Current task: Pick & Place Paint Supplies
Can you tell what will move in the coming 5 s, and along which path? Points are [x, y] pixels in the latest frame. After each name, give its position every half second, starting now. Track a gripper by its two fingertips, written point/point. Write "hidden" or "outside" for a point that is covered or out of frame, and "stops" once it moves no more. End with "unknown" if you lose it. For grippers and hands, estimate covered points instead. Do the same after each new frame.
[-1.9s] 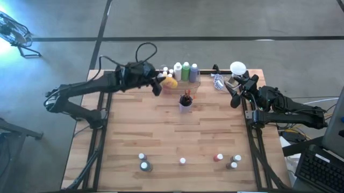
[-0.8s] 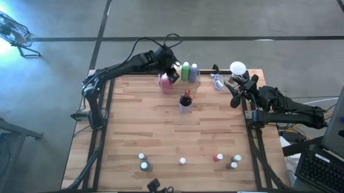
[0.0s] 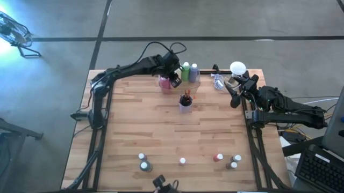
robot's left gripper: [175, 73]/[178, 76] [175, 74]/[177, 77] [174, 75]/[177, 78] [175, 70]/[178, 75] [169, 73]/[172, 78] [163, 95]/[165, 101] [144, 126]/[145, 134] [134, 143]/[134, 151] [136, 161]/[134, 168] [138, 162]/[136, 170] [141, 163]/[138, 171]

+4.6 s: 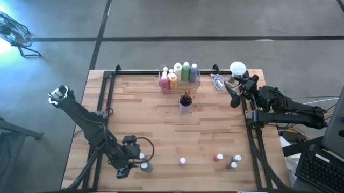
dark gray paint bottle: [146, 166] [146, 166] [146, 166] [147, 166] [148, 165] [151, 160] [154, 153] [163, 133] [170, 114] [171, 84] [179, 72]
robot's left gripper: [138, 162]/[136, 170] [141, 163]/[139, 171] [145, 165]/[142, 174] [147, 166]/[144, 174] [148, 163]/[146, 172] [148, 164]/[147, 169] [155, 153]/[154, 158] [163, 131]/[164, 136] [168, 109]/[170, 114] [165, 73]/[167, 78] [176, 60]/[178, 64]

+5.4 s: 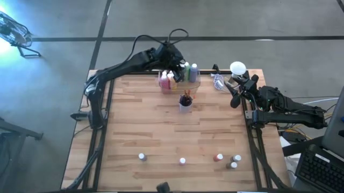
dark gray paint bottle: [184, 72] [183, 75] [182, 77] [181, 79] [181, 81] stops
robot's left gripper: [181, 62]/[183, 66] [181, 64]/[183, 68] [180, 69]/[182, 72] [180, 72]/[182, 76] [181, 73]/[183, 77] [182, 74]/[183, 78] [182, 74]/[184, 78] [182, 75]/[183, 79] [182, 69]/[184, 76] [182, 64]/[185, 72] [161, 89]/[163, 98]

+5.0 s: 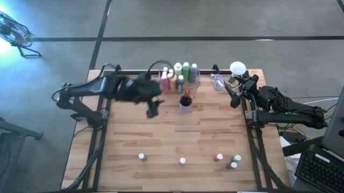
small purple paint bottle: [143, 157] [143, 157] [143, 157] [143, 157] [143, 157] [143, 157] [144, 158] [146, 157] [153, 147] [160, 138] [168, 128]
robot's left gripper: [161, 89]/[163, 98] [139, 130]/[140, 139] [135, 145]/[137, 154] [137, 152]/[139, 160] [135, 157]/[135, 165] [135, 160]/[135, 168] [142, 161]/[141, 169] [147, 158]/[146, 166] [150, 158]/[149, 166] [155, 150]/[155, 154] [172, 130]/[173, 134]

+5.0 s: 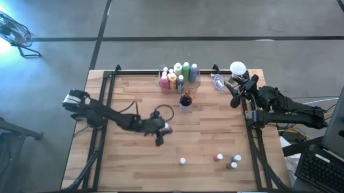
small purple paint bottle: [168, 128] [178, 133] [189, 138] [193, 140] stops
robot's left gripper: [172, 130]/[173, 134] [185, 135]/[185, 139] [196, 139]/[196, 143] [197, 140]/[197, 145] [198, 138]/[198, 146] [188, 135]/[187, 143] [166, 120]/[166, 129] [143, 112]/[143, 120] [141, 113]/[141, 121] [140, 106]/[142, 114] [139, 107]/[141, 114]
robot's right gripper: [226, 85]/[232, 79] [226, 85]/[232, 79] [226, 86]/[232, 79] [225, 86]/[233, 78] [225, 87]/[233, 78] [225, 86]/[233, 78] [226, 86]/[232, 79] [226, 85]/[232, 79] [224, 86]/[229, 79] [215, 98]/[218, 90] [213, 118]/[213, 109]

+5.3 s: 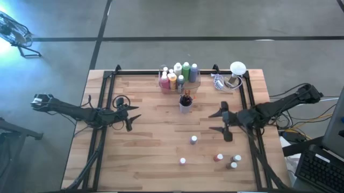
small purple paint bottle: [193, 140] [193, 140] [193, 140] [193, 140] [193, 140] [197, 135] [210, 102] [209, 86] [206, 81] [209, 92] [209, 92]
robot's right gripper: [209, 127]/[209, 118] [201, 144]/[200, 133] [196, 145]/[195, 135] [192, 145]/[193, 135] [192, 142]/[192, 136] [195, 139]/[195, 135] [210, 106]/[211, 101] [206, 74]/[208, 71] [207, 81]/[208, 78] [209, 88]/[211, 85] [207, 90]/[209, 88]

